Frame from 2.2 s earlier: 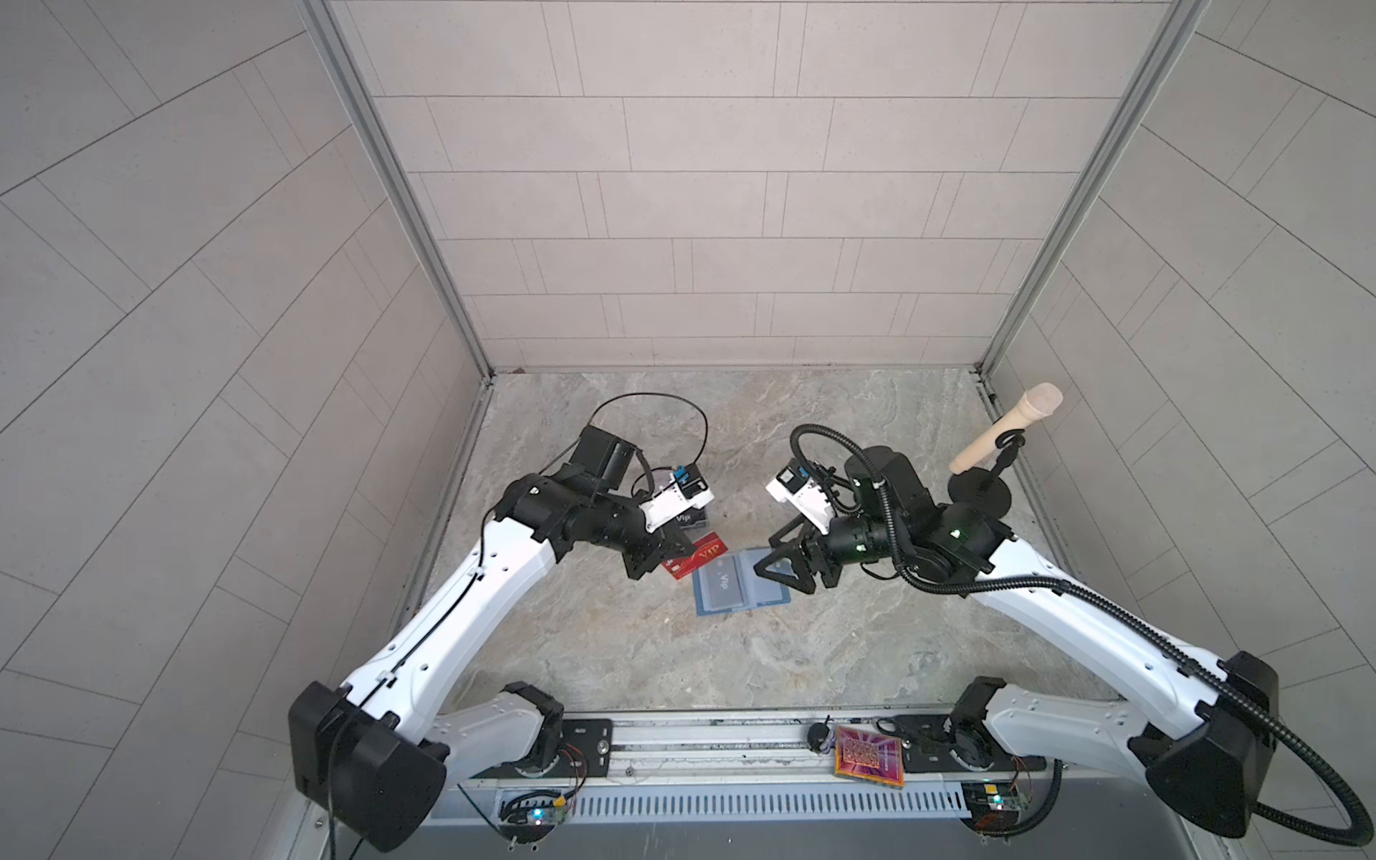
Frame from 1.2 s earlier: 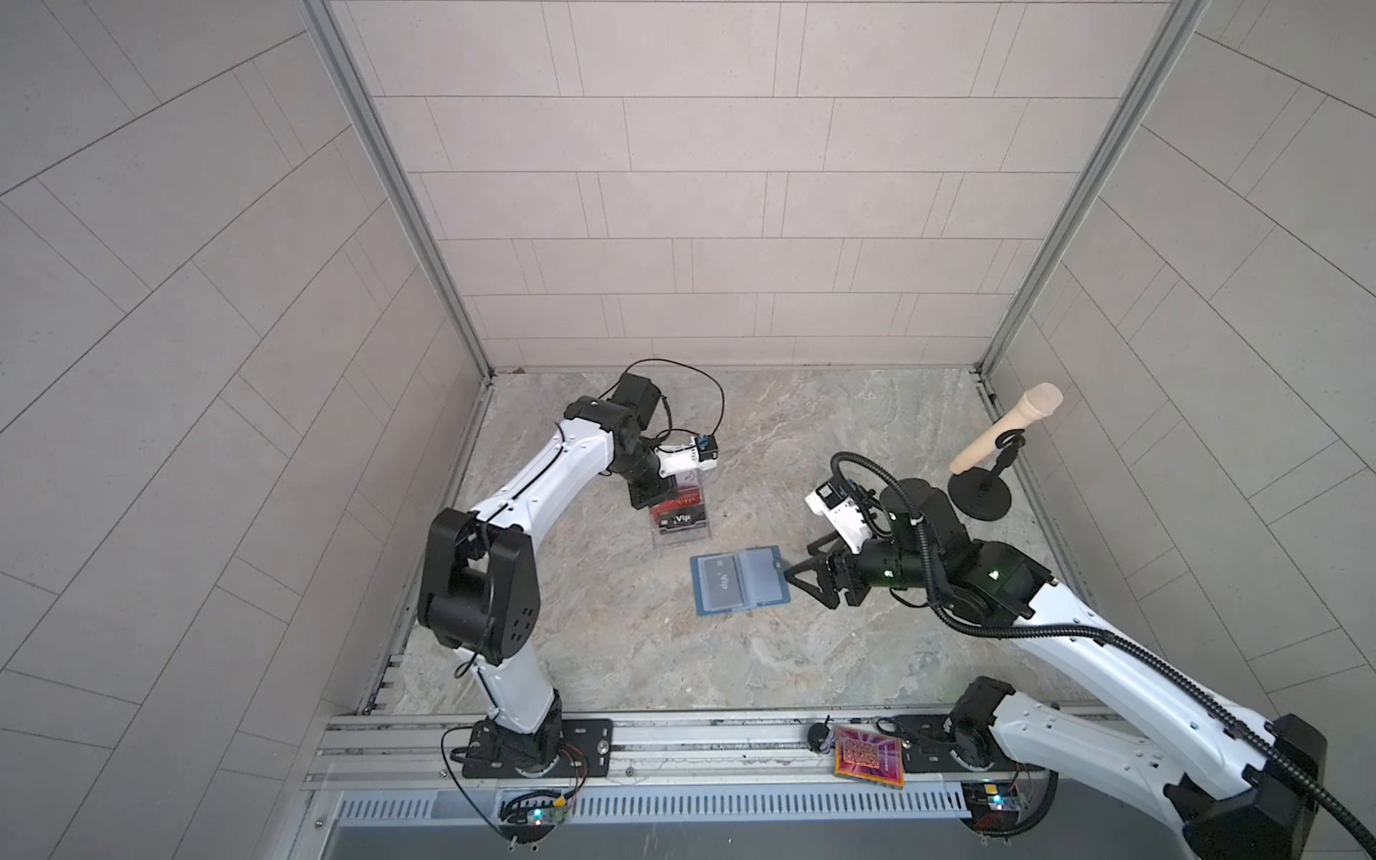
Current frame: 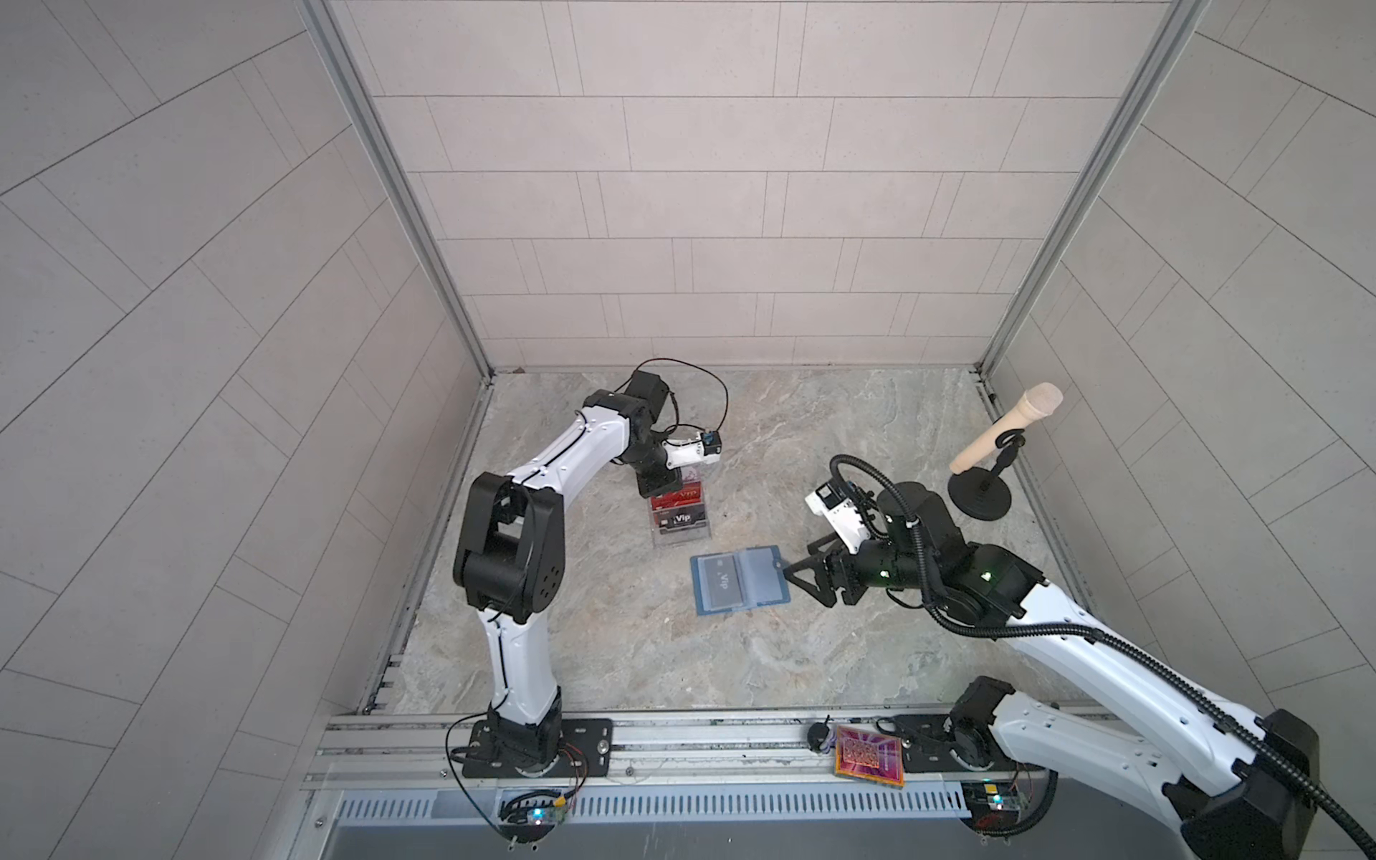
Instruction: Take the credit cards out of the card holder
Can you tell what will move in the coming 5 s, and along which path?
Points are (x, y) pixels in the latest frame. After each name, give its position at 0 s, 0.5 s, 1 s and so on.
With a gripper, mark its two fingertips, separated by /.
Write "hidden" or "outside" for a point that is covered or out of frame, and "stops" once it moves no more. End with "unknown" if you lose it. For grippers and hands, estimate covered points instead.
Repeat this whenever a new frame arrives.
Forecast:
left gripper: (669, 492)/(673, 488) (669, 497)/(673, 492) (669, 497)/(673, 492) (667, 498)/(675, 492) (665, 499)/(678, 489) (664, 492)/(681, 482) (658, 506)/(675, 489) (662, 543)/(679, 519) (672, 580)/(688, 551) (685, 587)/(697, 557) (693, 588)/(703, 557)
right gripper: (785, 572)/(808, 548) (785, 572)/(808, 548) (785, 572)/(808, 548) (785, 572)/(808, 548) (782, 570)/(805, 547) (782, 568)/(806, 546) (783, 561)/(800, 545) (763, 573)/(767, 554) (737, 593)/(727, 568) (727, 607)/(714, 580) (724, 618)/(711, 589)

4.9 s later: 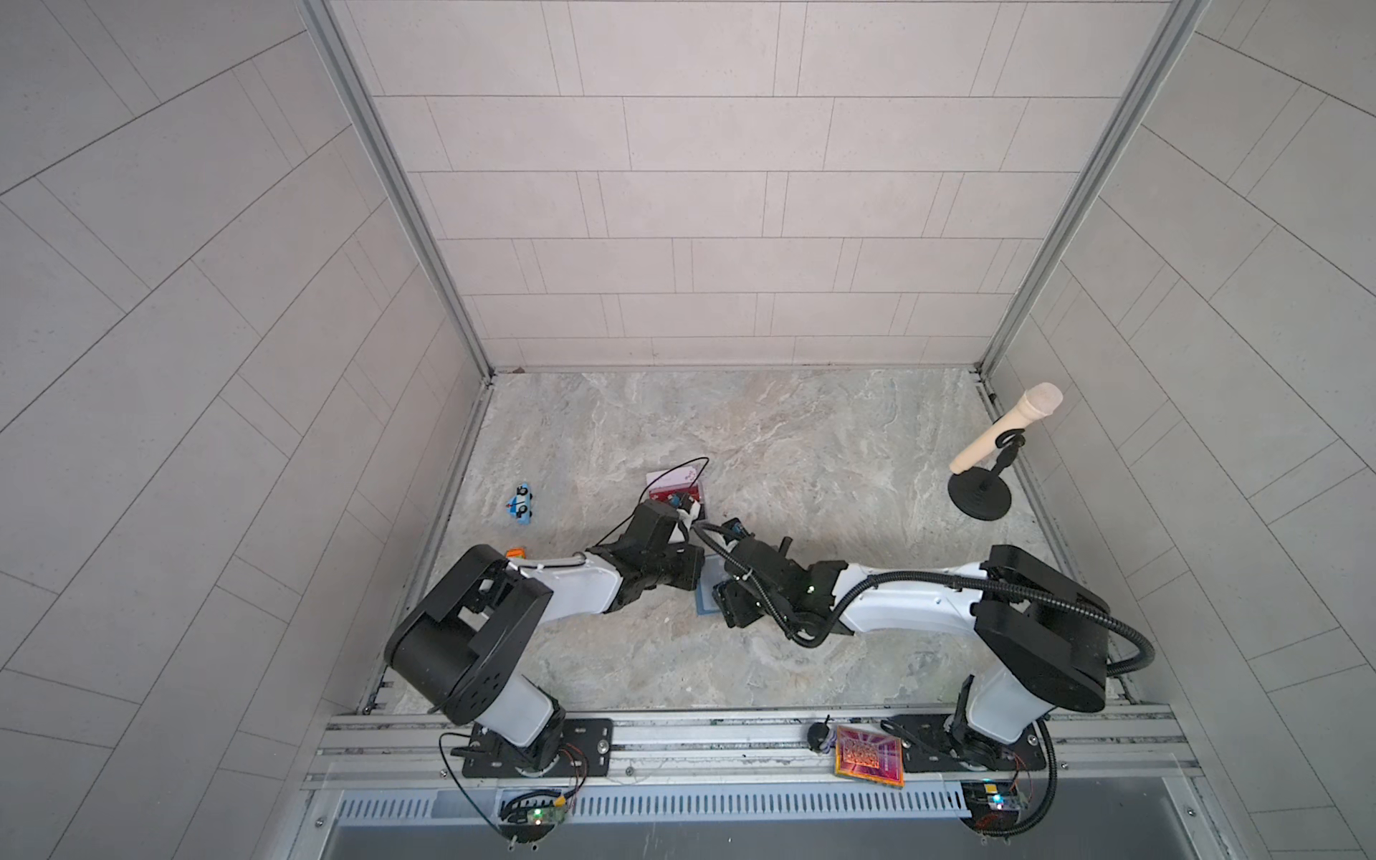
right gripper: (725, 617)/(712, 589) (721, 620)/(709, 591) (722, 621)/(709, 591) (725, 618)/(713, 591) (725, 617)/(715, 591) (727, 616)/(716, 590) (729, 615)/(718, 589) (742, 607)/(731, 580) (756, 599)/(745, 571) (773, 590)/(762, 562) (773, 583)/(762, 557)

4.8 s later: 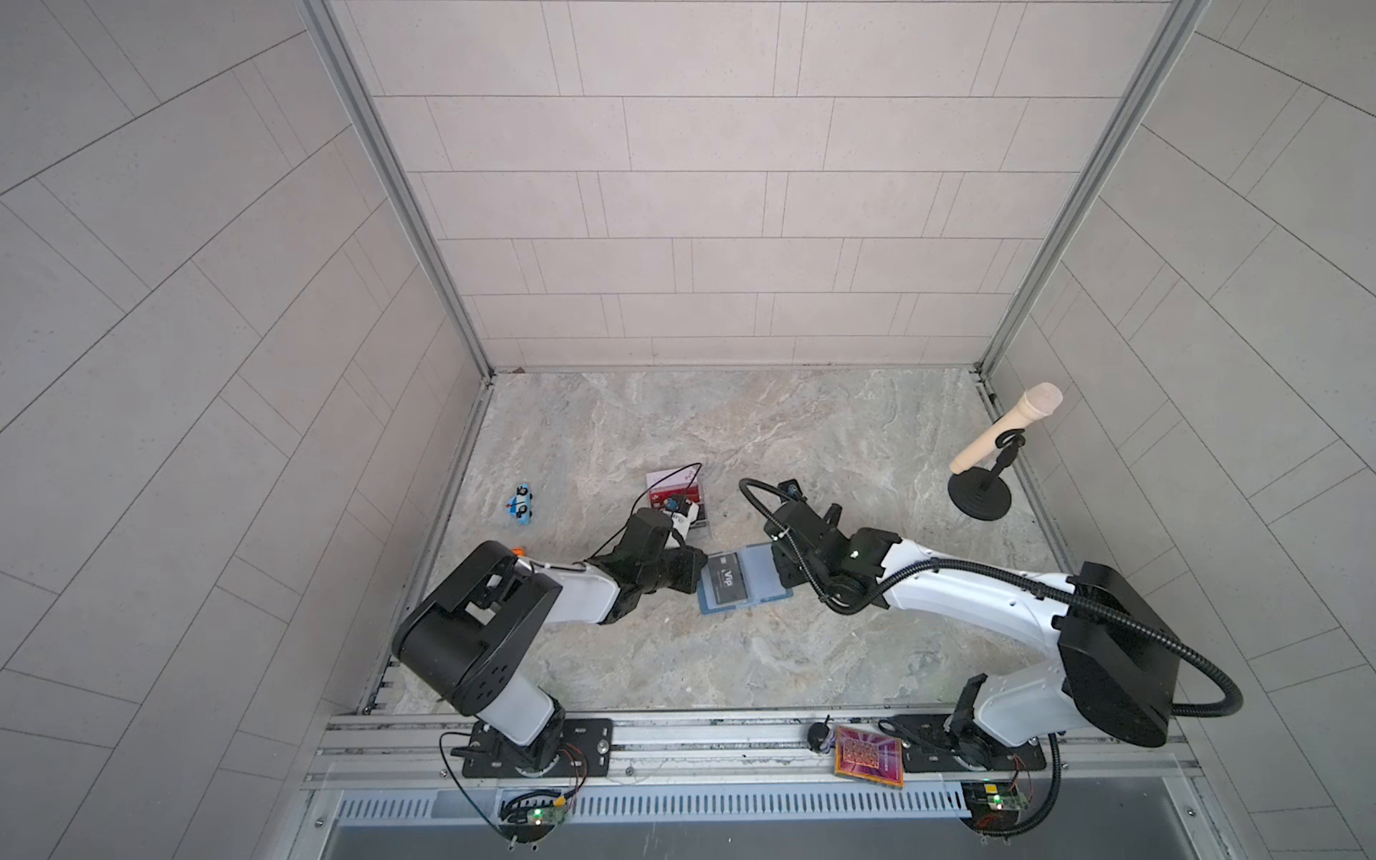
right gripper: (785, 583)/(774, 555) (755, 583)/(744, 561) (746, 587)/(737, 570) (742, 586)/(736, 570) (741, 585)/(737, 570) (738, 583)/(737, 568) (736, 579)/(739, 566) (730, 574)/(737, 563) stops

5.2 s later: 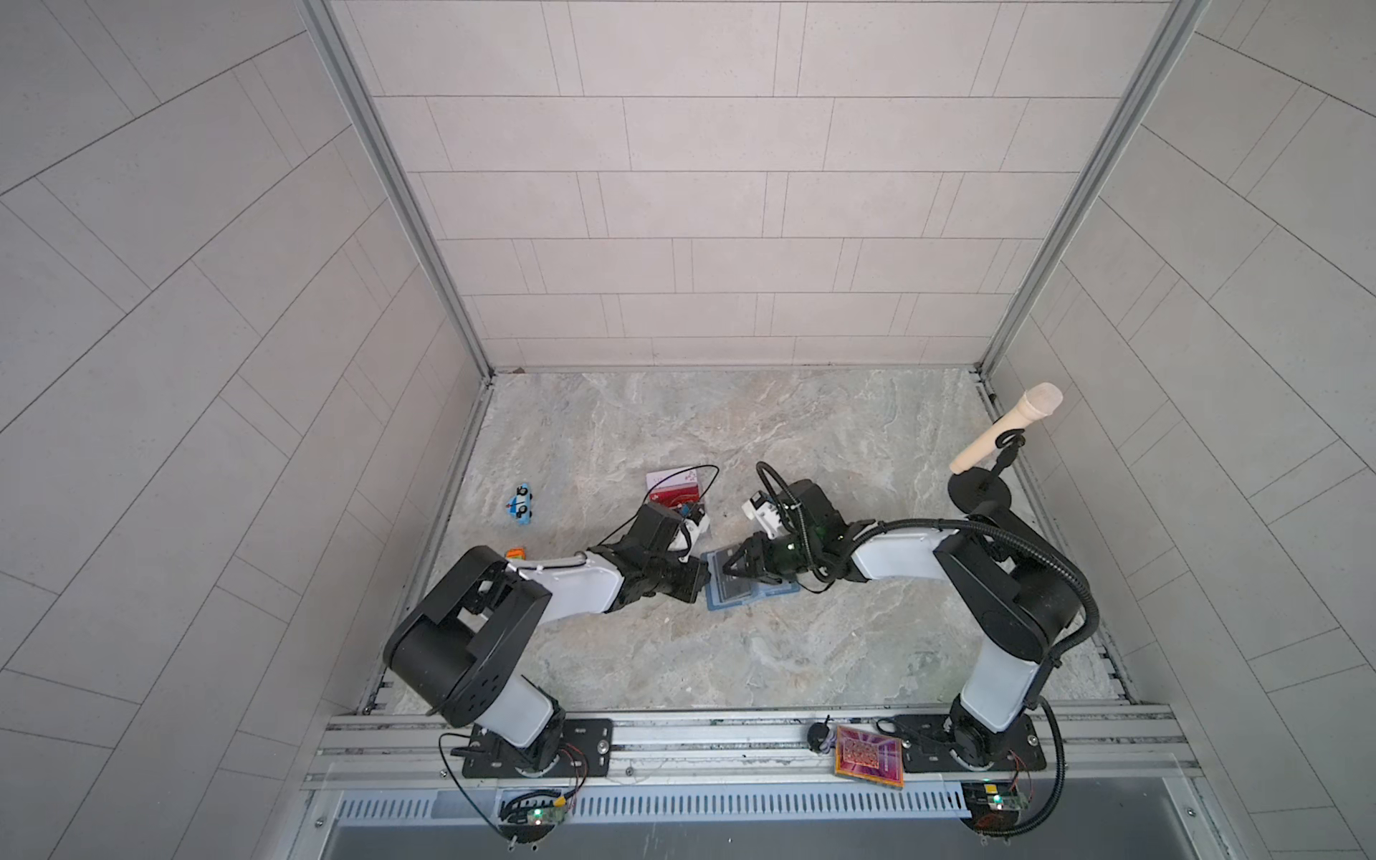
black VIP card: (735, 574) (738, 569) (747, 565) (755, 564) (763, 563) (774, 560) (774, 568) (765, 600) (759, 601) (755, 582) (752, 541)
left gripper: (692, 602)/(709, 572) (692, 602)/(709, 572) (692, 602)/(709, 572) (692, 602)/(709, 572) (697, 596)/(716, 568) (706, 585)/(727, 560) (720, 593)/(742, 574) (735, 598)/(750, 580) (740, 598)/(747, 589) (739, 580)/(743, 574) (735, 546)/(739, 540)
right gripper: (722, 572)/(727, 565) (732, 567)/(734, 561) (743, 563)/(745, 559) (755, 561)/(757, 557) (765, 562)/(767, 557) (774, 559)/(776, 553) (776, 565)/(778, 559) (763, 596)/(765, 589) (754, 597)/(756, 590) (756, 583)/(762, 569) (765, 551)/(775, 530)

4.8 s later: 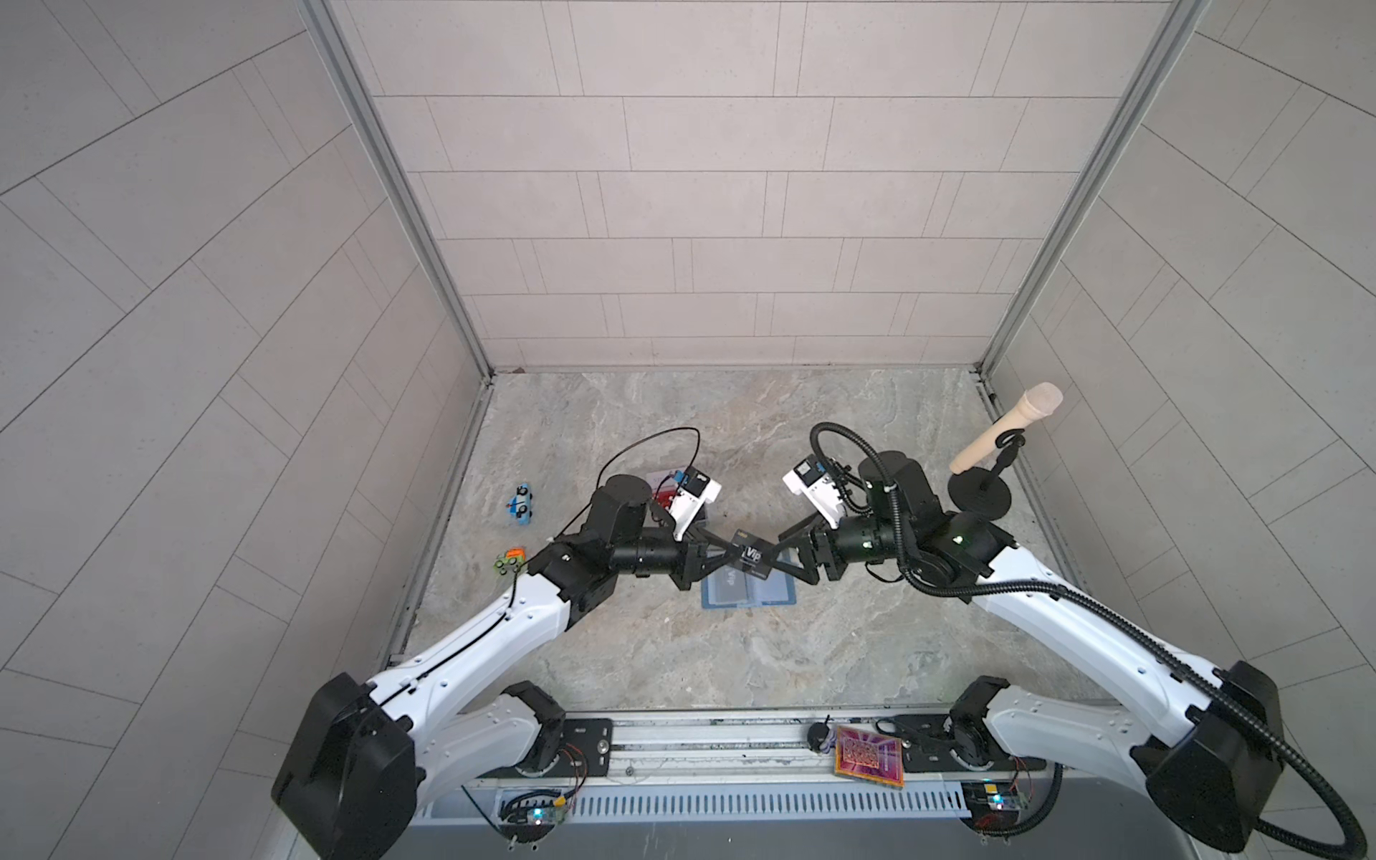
black VIP card: (753, 555) (752, 522) (751, 489) (750, 474) (750, 489) (747, 529) (742, 563) (727, 540) (671, 512) (671, 506) (673, 499)
left gripper: (735, 557)/(740, 550) (734, 530)/(738, 523) (734, 503)/(736, 496) (734, 489)/(736, 483) (737, 503)/(740, 497) (737, 535)/(741, 529) (737, 561)/(742, 555) (718, 540)/(722, 533) (669, 516)/(673, 510) (669, 507)/(675, 503) (669, 499)/(675, 494)
right gripper: (765, 563)/(776, 540) (765, 534)/(773, 516) (765, 504)/(769, 492) (768, 487)/(771, 478) (773, 495)/(775, 486) (768, 528)/(770, 521) (761, 557)/(765, 546) (761, 553)/(772, 529) (783, 548)/(804, 527) (794, 556)/(818, 536) (798, 559)/(822, 537)

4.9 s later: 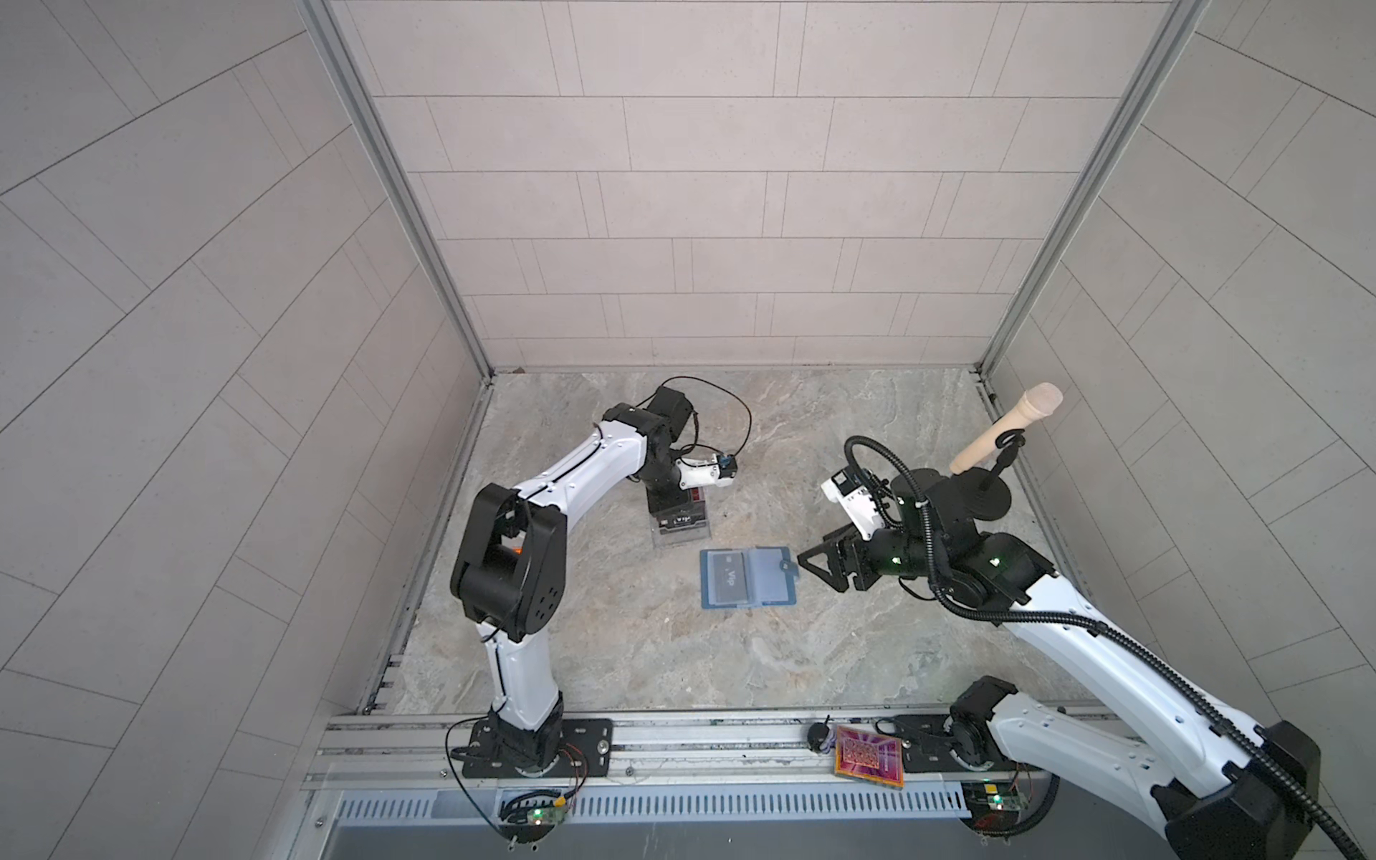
left gripper: (669, 499)/(675, 494) (670, 499)/(677, 494) (671, 500)/(679, 496) (668, 504)/(687, 494) (663, 521)/(687, 501) (667, 559)/(692, 530) (679, 591)/(704, 560) (690, 591)/(710, 562) stops
right gripper: (798, 559)/(821, 537) (798, 557)/(823, 537) (800, 554)/(826, 535) (802, 553)/(828, 533) (791, 554)/(815, 534) (766, 560)/(783, 538) (742, 577)/(749, 550) (736, 599)/(731, 569) (730, 617)/(715, 586) stops

